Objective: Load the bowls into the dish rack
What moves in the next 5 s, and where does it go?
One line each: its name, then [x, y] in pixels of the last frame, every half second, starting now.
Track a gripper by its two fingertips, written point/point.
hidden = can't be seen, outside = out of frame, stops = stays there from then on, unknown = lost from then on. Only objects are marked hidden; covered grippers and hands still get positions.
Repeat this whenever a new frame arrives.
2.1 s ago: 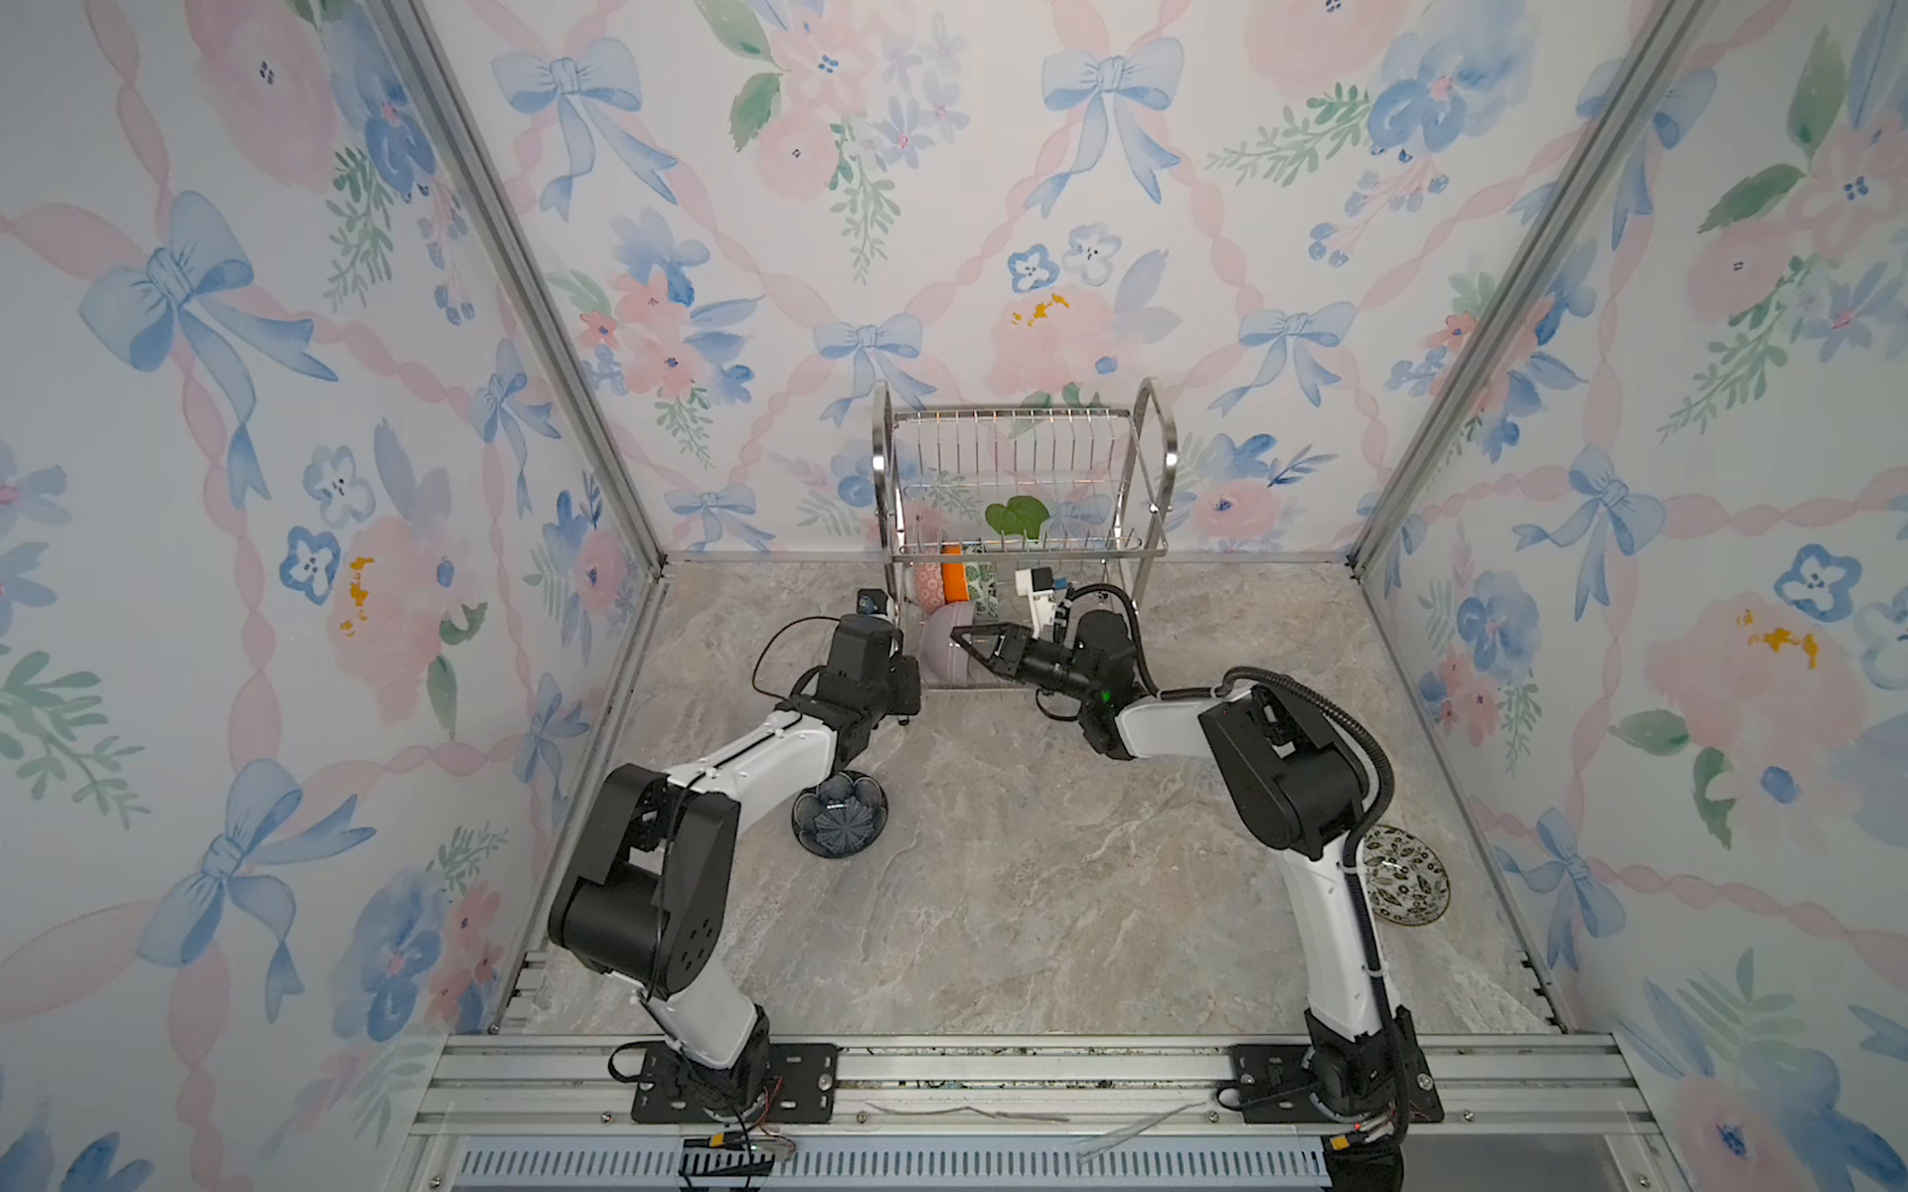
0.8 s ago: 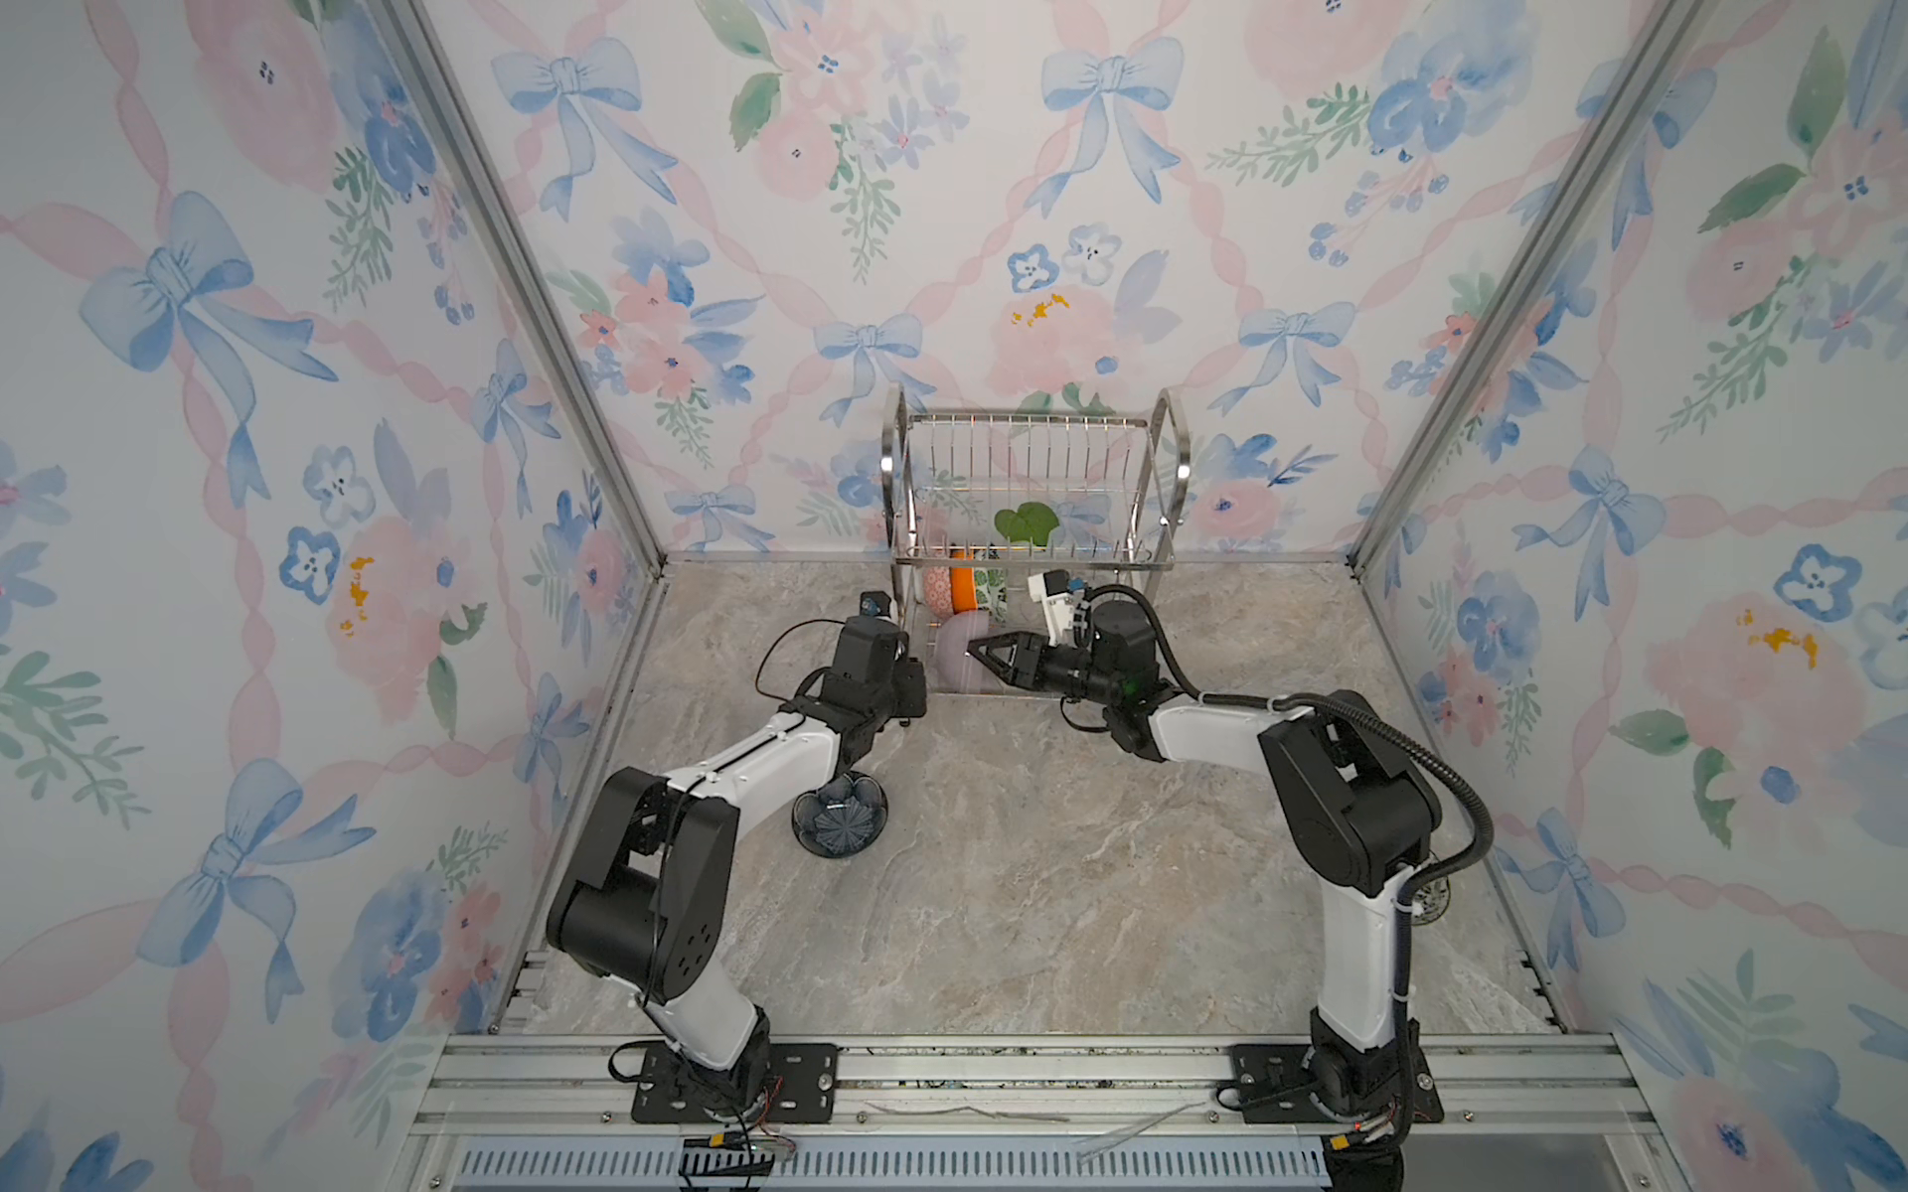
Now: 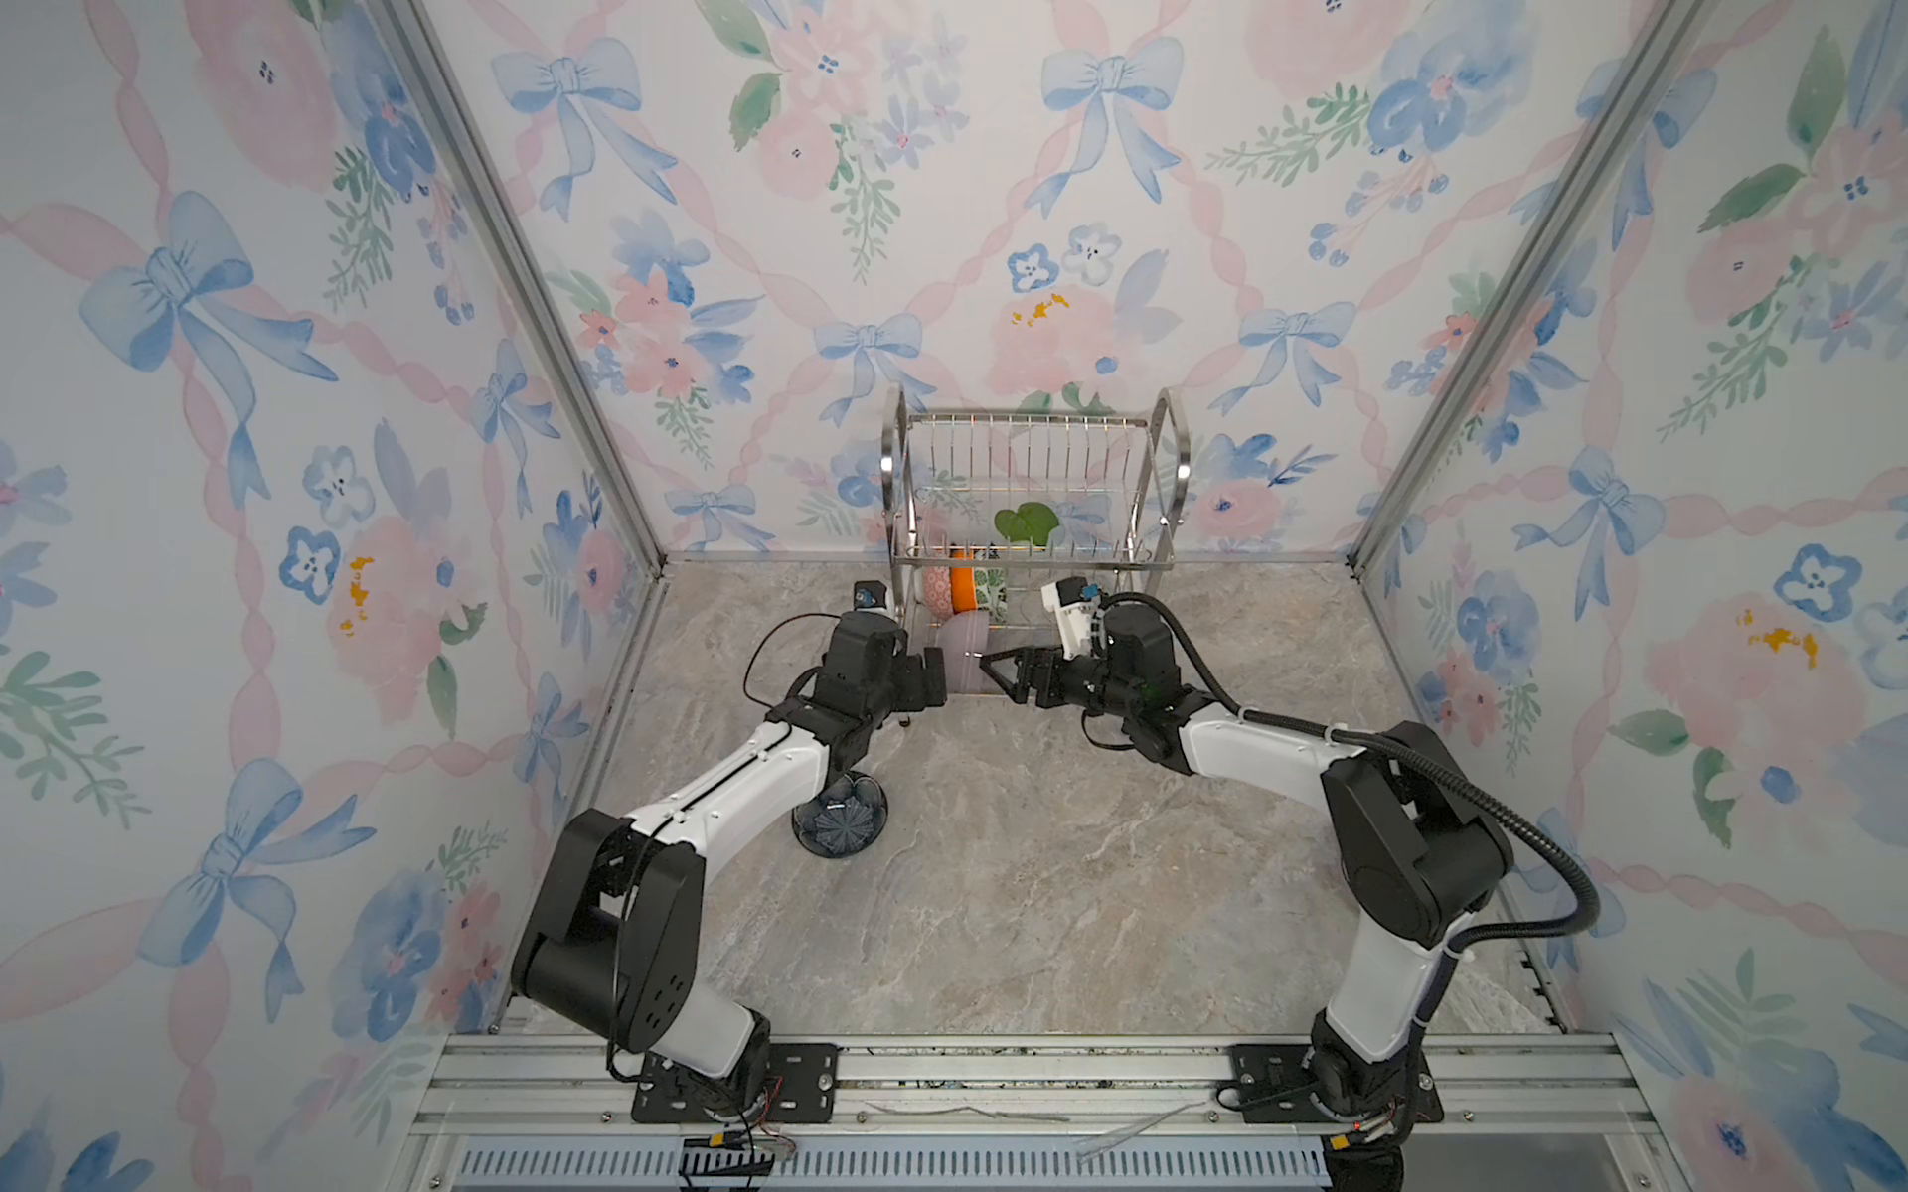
pink bowl with patterned interior: hidden [1395, 876] hidden [1395, 876] [1395, 876] [1392, 874] [1387, 871] [1374, 858] [1312, 827] hidden [1079, 730]
robot's left gripper: [868, 661]/[939, 658] [848, 654]/[923, 645] [838, 660]/[912, 647] [1019, 680]/[1088, 713] [1071, 704]/[1134, 748] [1083, 706]/[1146, 757] [1064, 710]/[1128, 760] [1054, 709]/[1119, 758] [973, 679]/[1046, 709] [883, 674]/[959, 675] [840, 671]/[912, 658]
robot's right gripper: [980, 662]/[1014, 659] [1004, 681]/[1057, 664] [1112, 693]/[1190, 681] [1242, 722]/[1321, 747] [1316, 789]/[1392, 839] [1313, 815]/[1384, 867] [1299, 817]/[1344, 849] [1314, 828]/[1325, 835] [1265, 805]/[1271, 807] [1162, 771]/[1168, 771] [1065, 756]/[1070, 755]

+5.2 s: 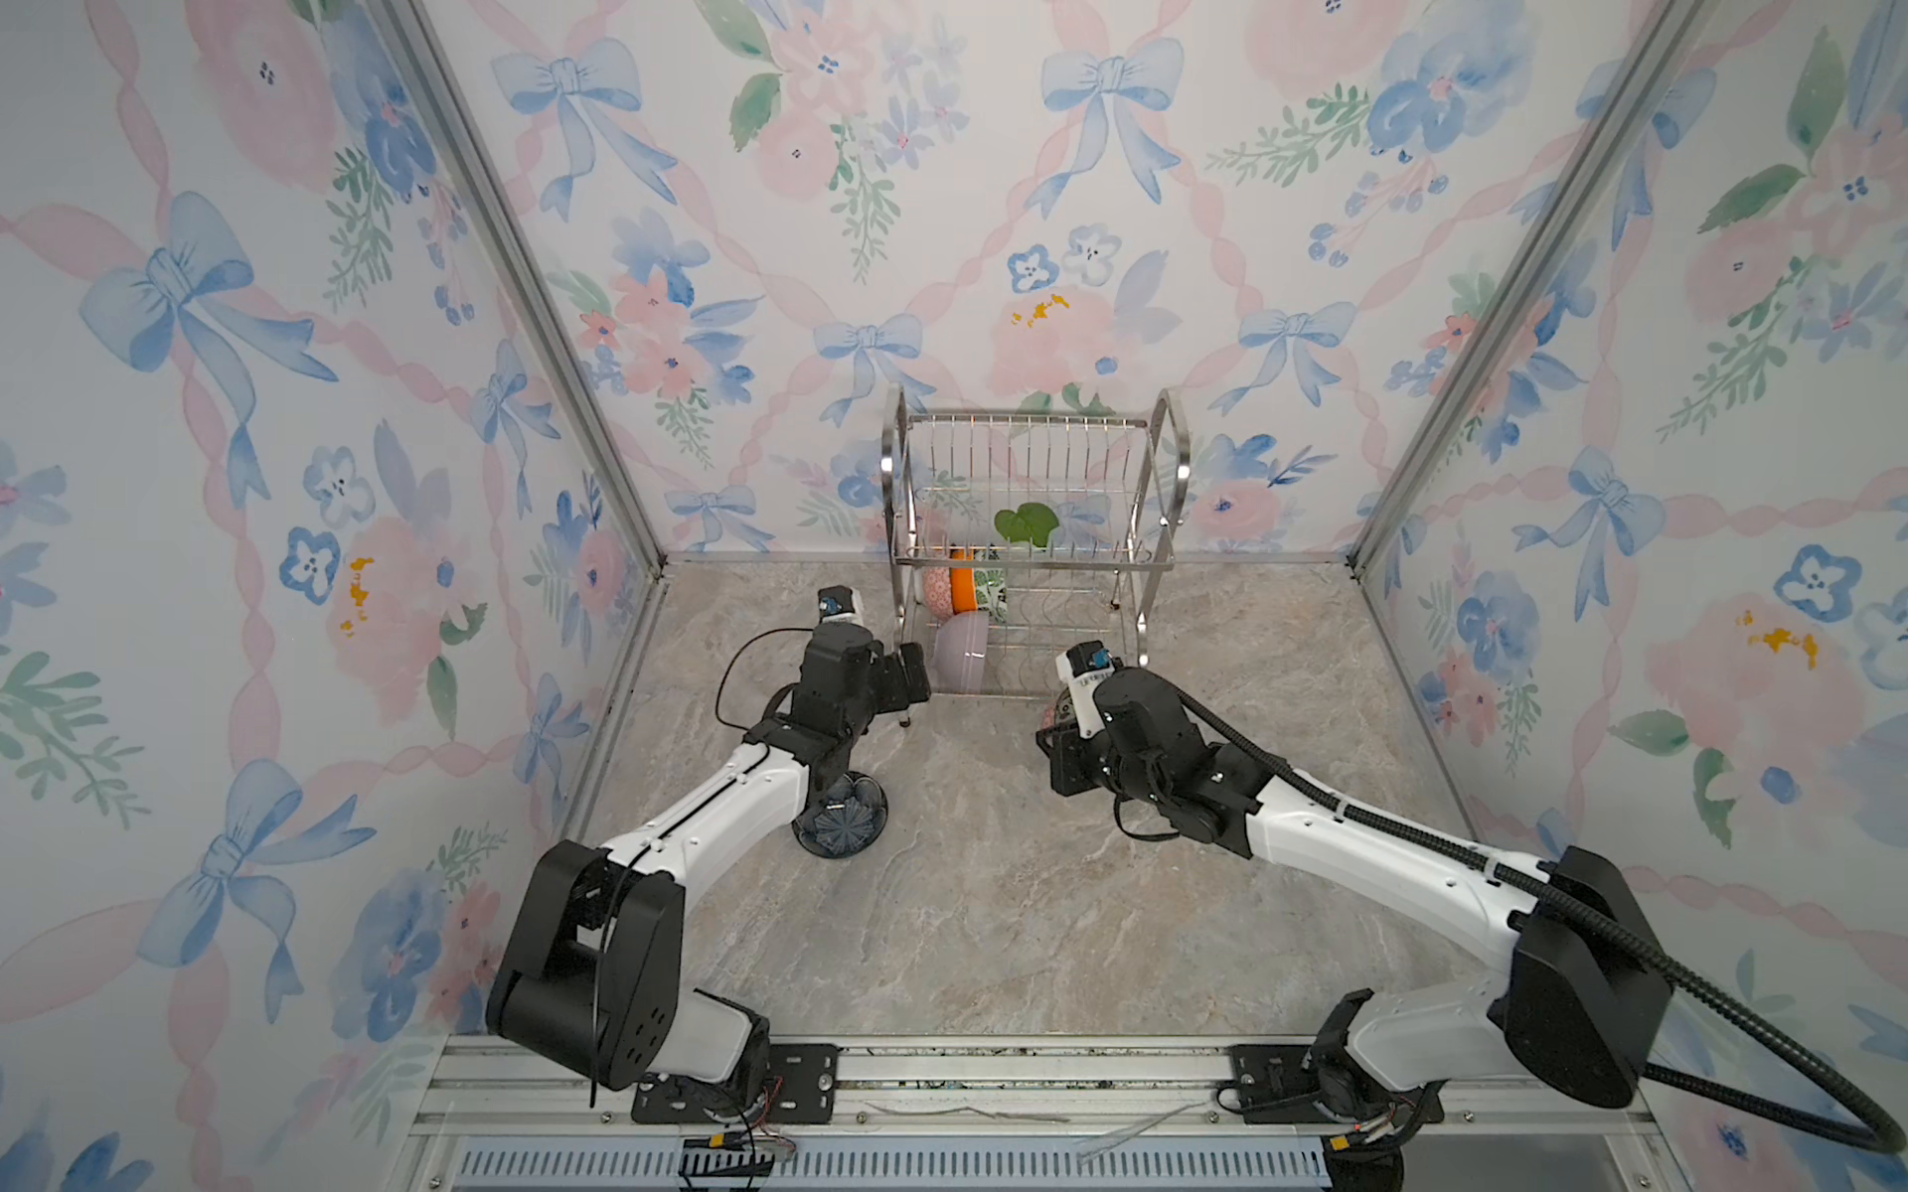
pink bowl with patterned interior: [1079, 730] [1050, 677] [1037, 654] [1020, 649] stops
robot's left gripper: [851, 663]/[921, 651] [875, 666]/[941, 656] [883, 657]/[943, 649] [888, 663]/[939, 657] [898, 667]/[928, 664] stops
robot's right gripper: [1038, 737]/[1043, 736] [1014, 680]/[1019, 680] [1014, 643]/[1018, 643] [995, 643]/[998, 643] [987, 634]/[990, 635] [983, 632]/[985, 633] [985, 633]/[987, 634] [992, 635]/[994, 636] [1004, 641]/[1006, 641] [1003, 643]/[1006, 643] [1006, 659]/[1015, 661]

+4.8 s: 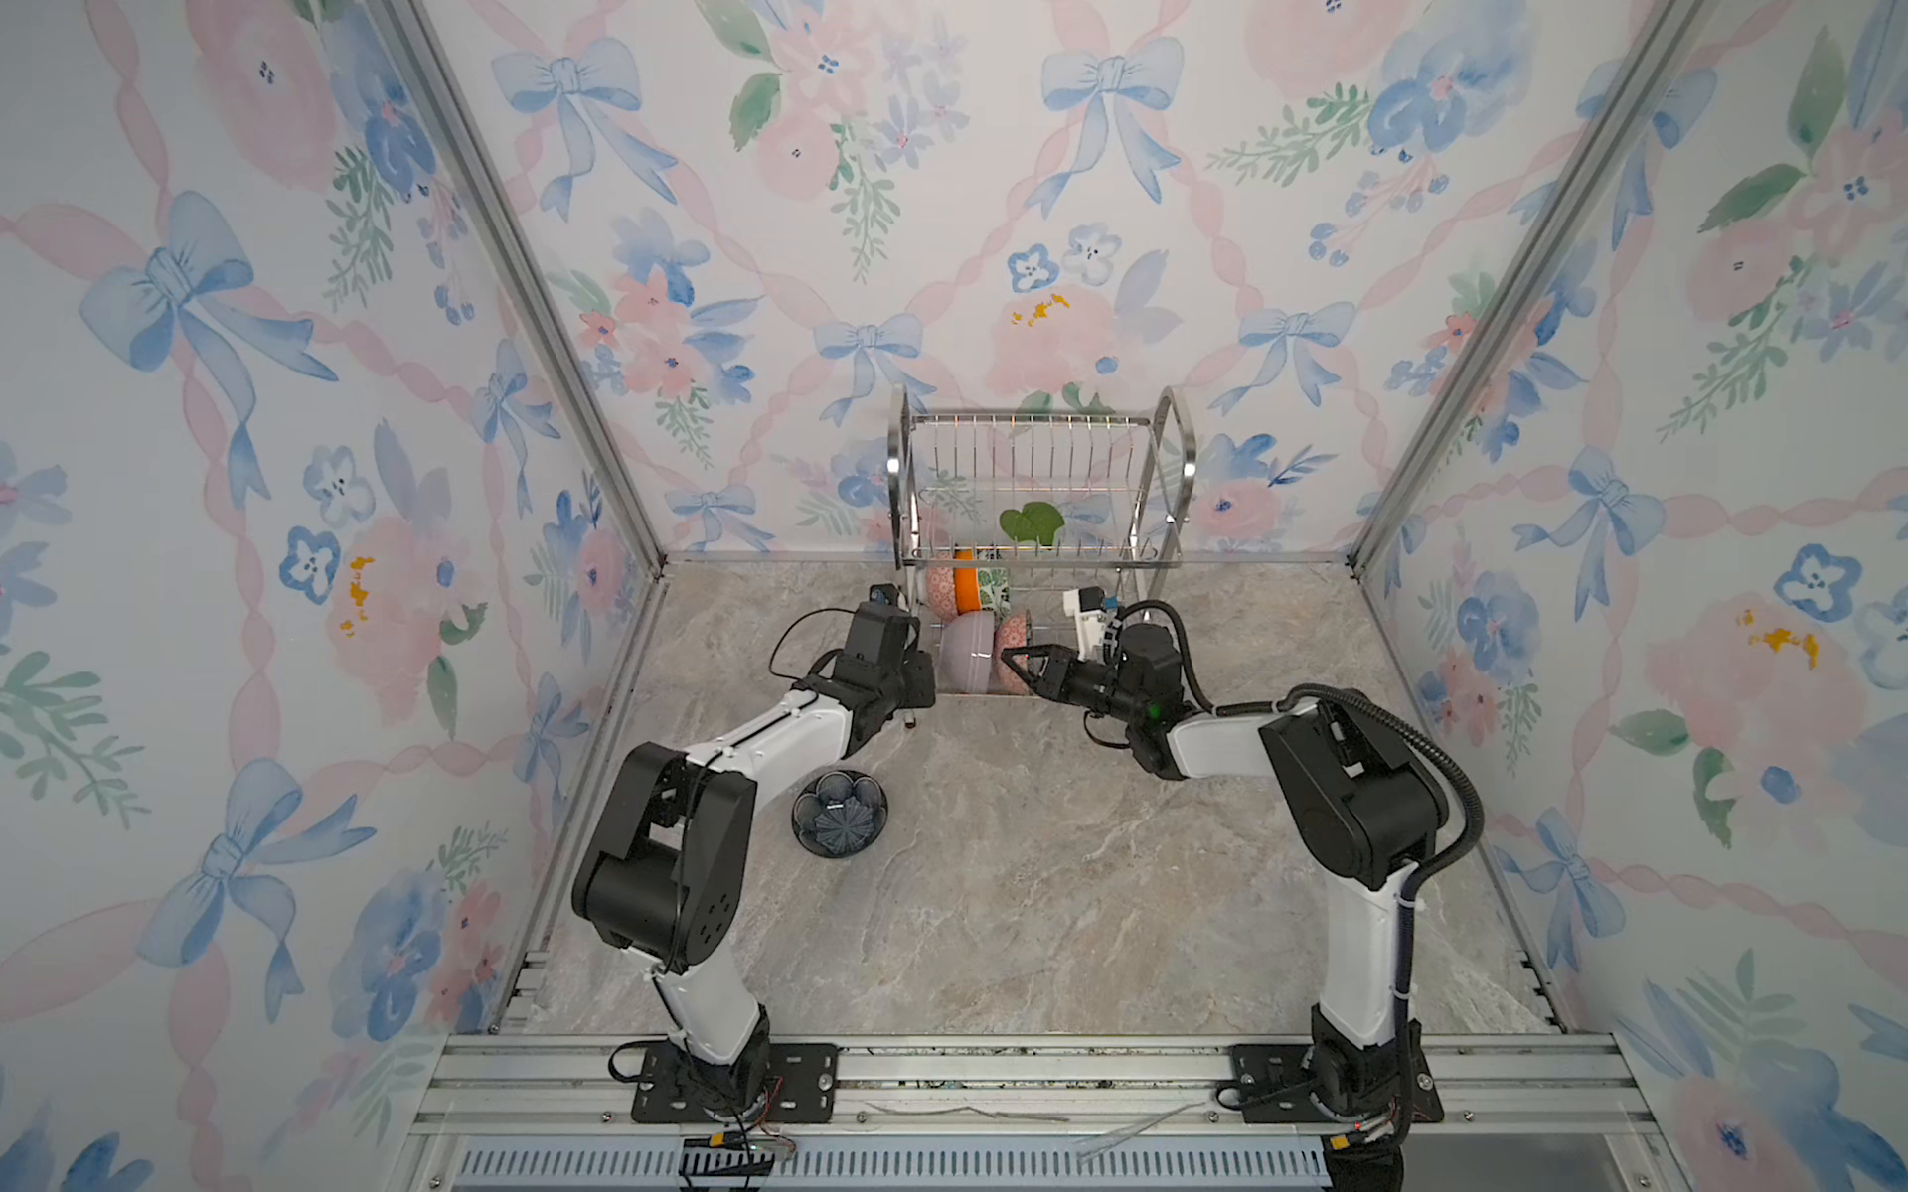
dark blue patterned bowl: [841, 814] [841, 814] [841, 814] [841, 814] [841, 814] [841, 814] [841, 814] [847, 819] [1061, 790] [1100, 785] [1119, 778]
robot's left gripper: [904, 671]/[927, 670] [896, 673]/[946, 670] [883, 658]/[946, 654] [861, 661]/[931, 651] [798, 673]/[861, 640] [764, 733]/[812, 685] [754, 735]/[800, 686] [762, 732]/[808, 685] [861, 711]/[917, 685] [926, 695]/[987, 684] [940, 701]/[1001, 691]
robot's right gripper: [1005, 653]/[1011, 655] [1016, 657]/[1027, 659] [1029, 660]/[1043, 662] [1013, 675]/[1047, 667] [958, 763]/[1017, 727] [872, 818]/[935, 778] [863, 812]/[899, 791] [883, 795]/[887, 793] [1097, 780]/[1101, 779] [1152, 780]/[1156, 779] [1153, 781]/[1170, 779]

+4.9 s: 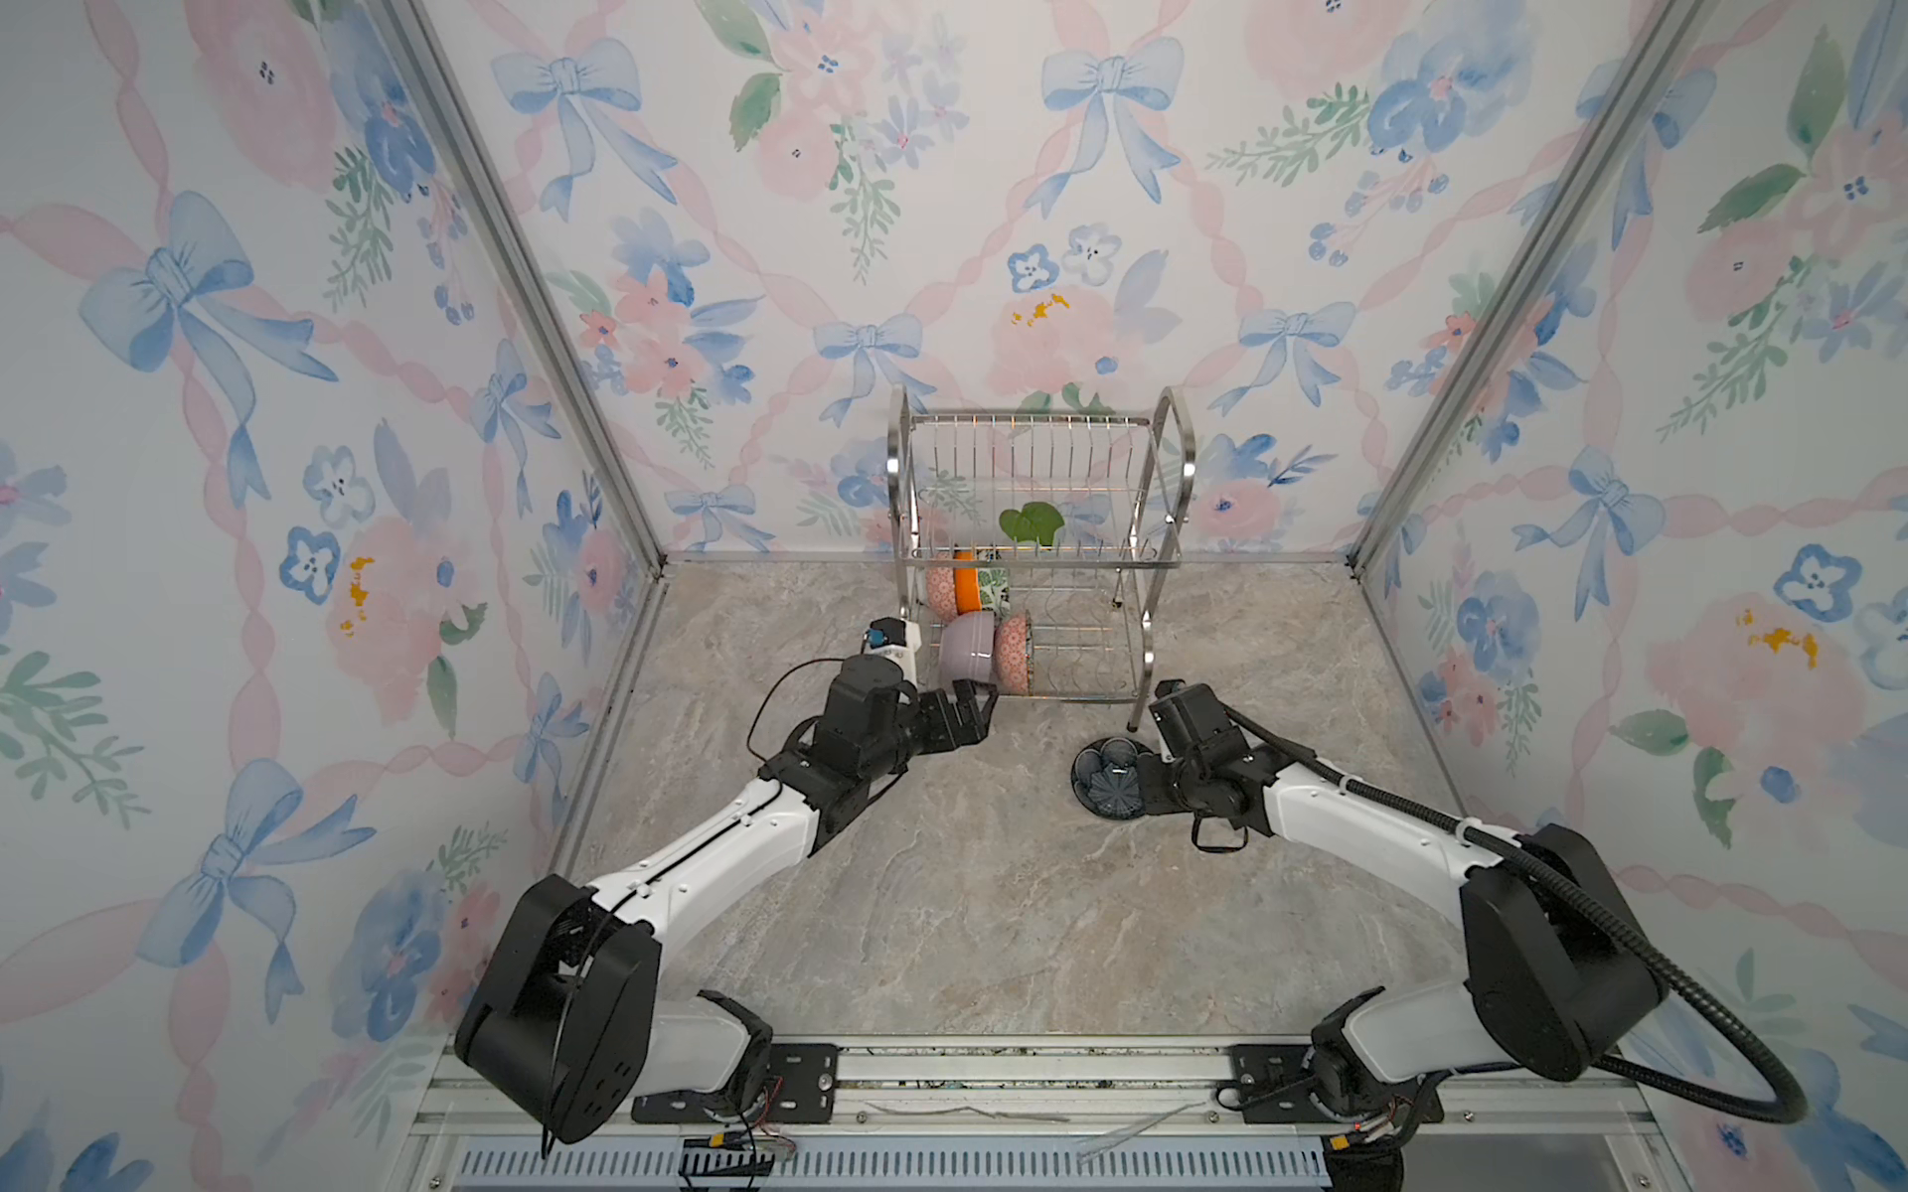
dark blue patterned bowl: [1118, 778] [1121, 778] [1121, 778] [1117, 778] [1115, 778] [1115, 744] [1091, 684] [1078, 660] [1070, 653] [1058, 653] [1040, 647]
robot's left gripper: [935, 702]/[996, 691] [948, 688]/[1013, 684] [948, 684]/[1014, 688] [939, 719]/[1002, 726] [934, 725]/[997, 728] [887, 707]/[952, 697] [875, 674]/[934, 658] [889, 670]/[921, 663] stops
robot's right gripper: [1152, 781]/[1165, 780] [1159, 773]/[1194, 770] [1091, 764]/[1133, 748] [1060, 800]/[1094, 783] [1071, 797]/[1086, 789] [1075, 768]/[1079, 766] [1072, 671]/[1076, 670] [1048, 654]/[1051, 654] [1056, 644]/[1059, 645] [1045, 639]/[1047, 640] [1028, 633]/[1030, 634]

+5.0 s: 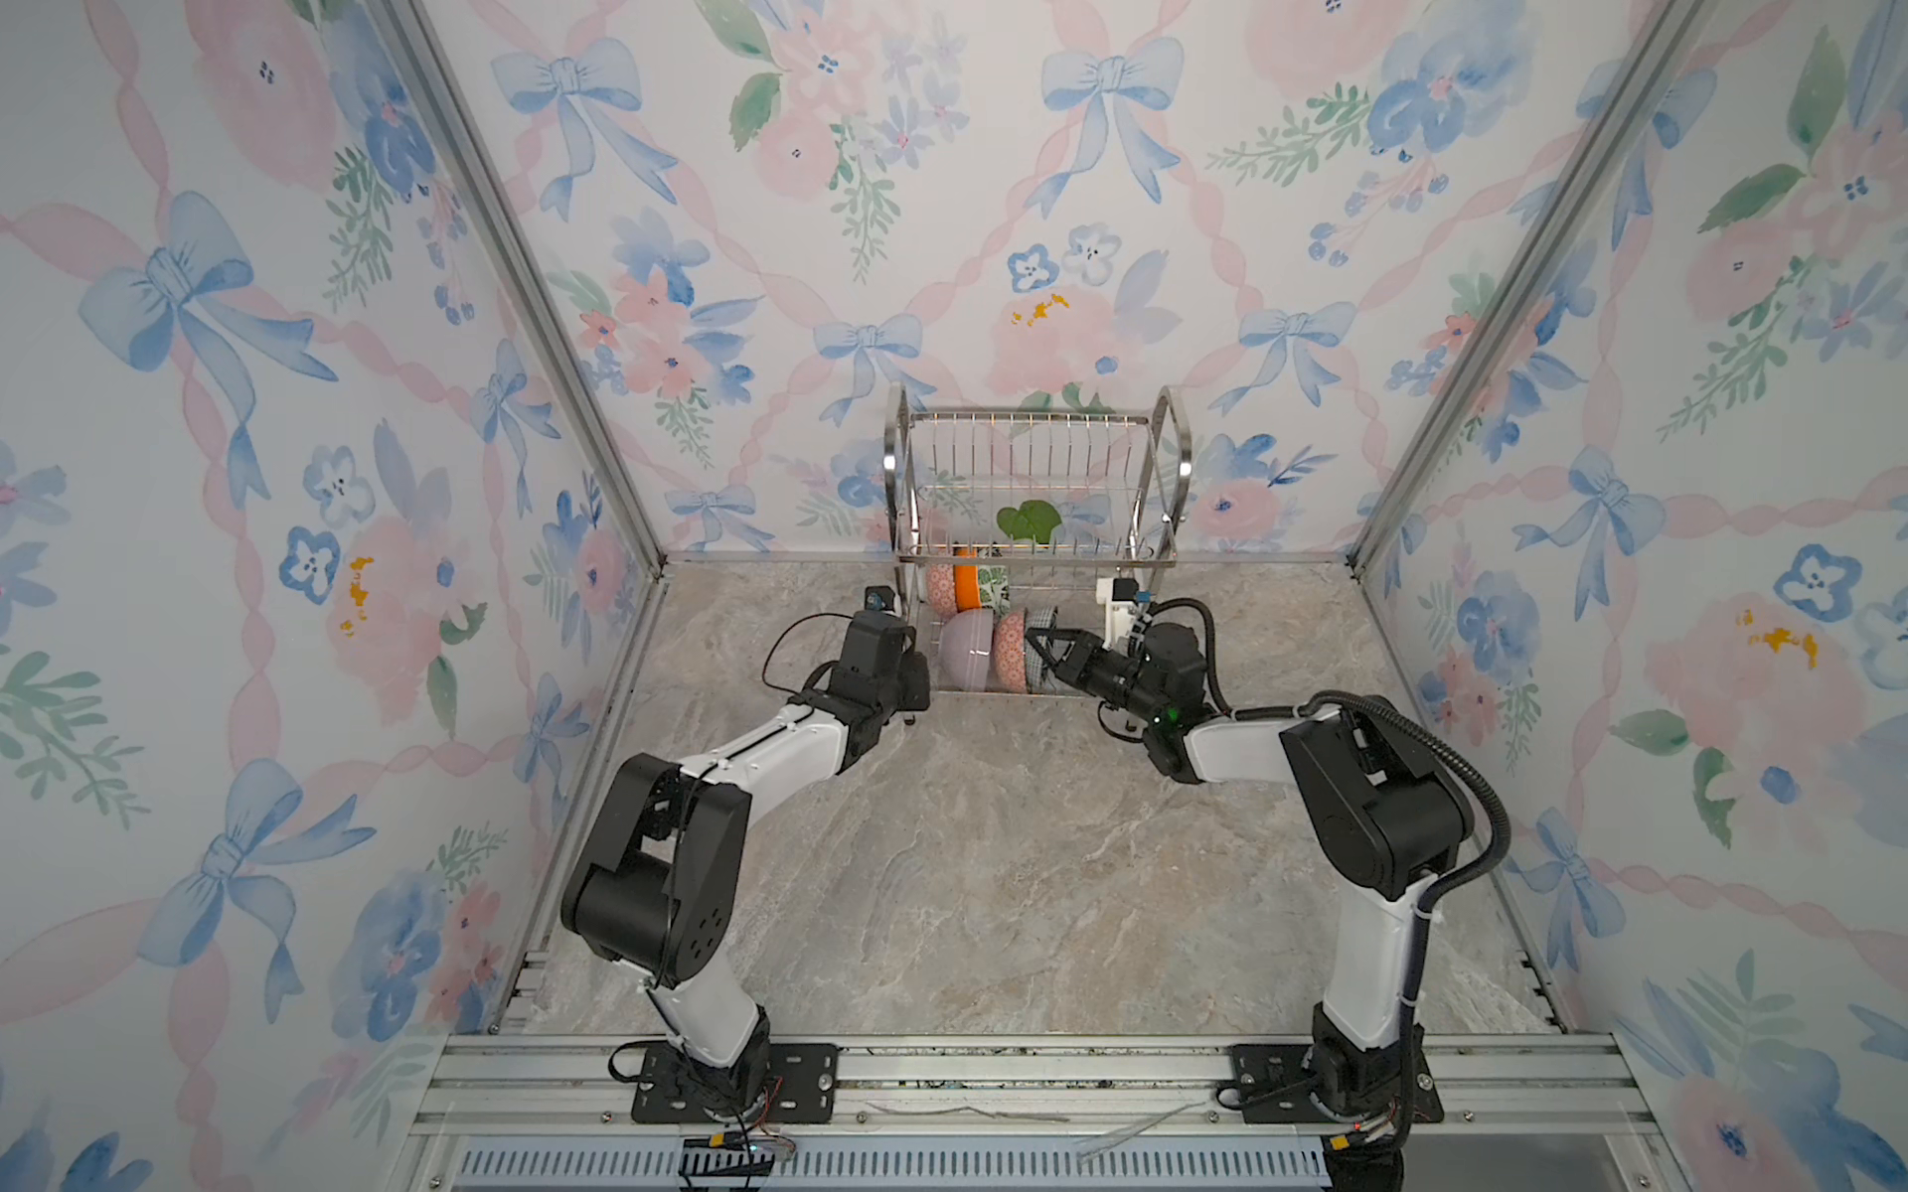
robot's left gripper: [902, 666]/[911, 665] [902, 665]/[911, 665] [902, 665]/[911, 665] [900, 666]/[915, 665] [890, 671]/[930, 668] [872, 671]/[940, 665] [861, 665]/[934, 659] [810, 654]/[890, 643] [651, 722]/[727, 679] [667, 761]/[739, 726] [718, 725]/[793, 712]
robot's right gripper: [1028, 633]/[1030, 634] [1030, 635]/[1032, 636] [1036, 640]/[1039, 642] [1038, 640]/[1046, 643] [1047, 646]/[1059, 650] [1059, 655]/[1077, 658] [1063, 662]/[1094, 662] [1072, 666]/[1123, 660] [1198, 644]/[1269, 660] [1340, 690]/[1415, 737] [1316, 724]/[1394, 759]

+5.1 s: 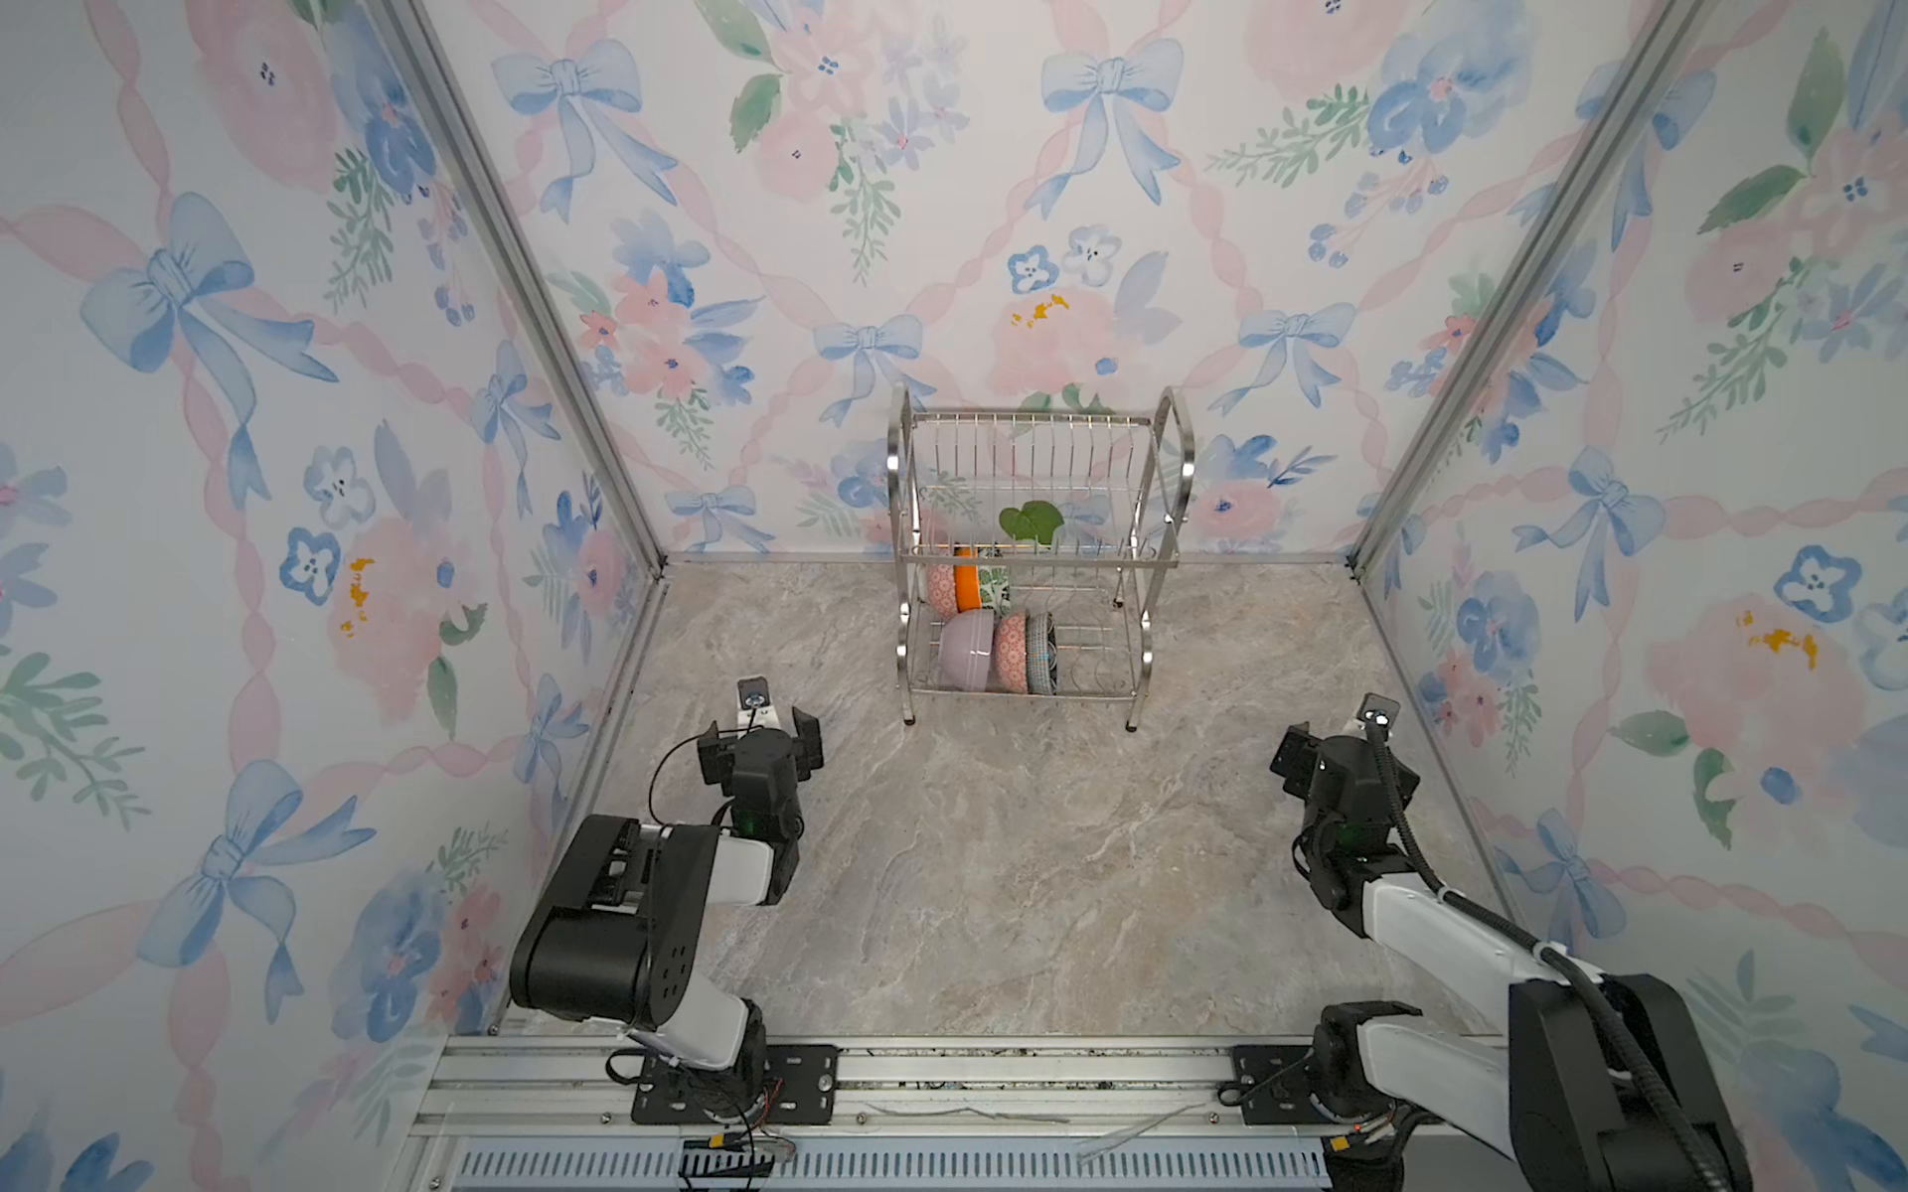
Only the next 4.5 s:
robot's right gripper: [1306, 727]/[1385, 757] [1274, 726]/[1351, 747] [1264, 718]/[1342, 735] [1243, 719]/[1319, 728] stops

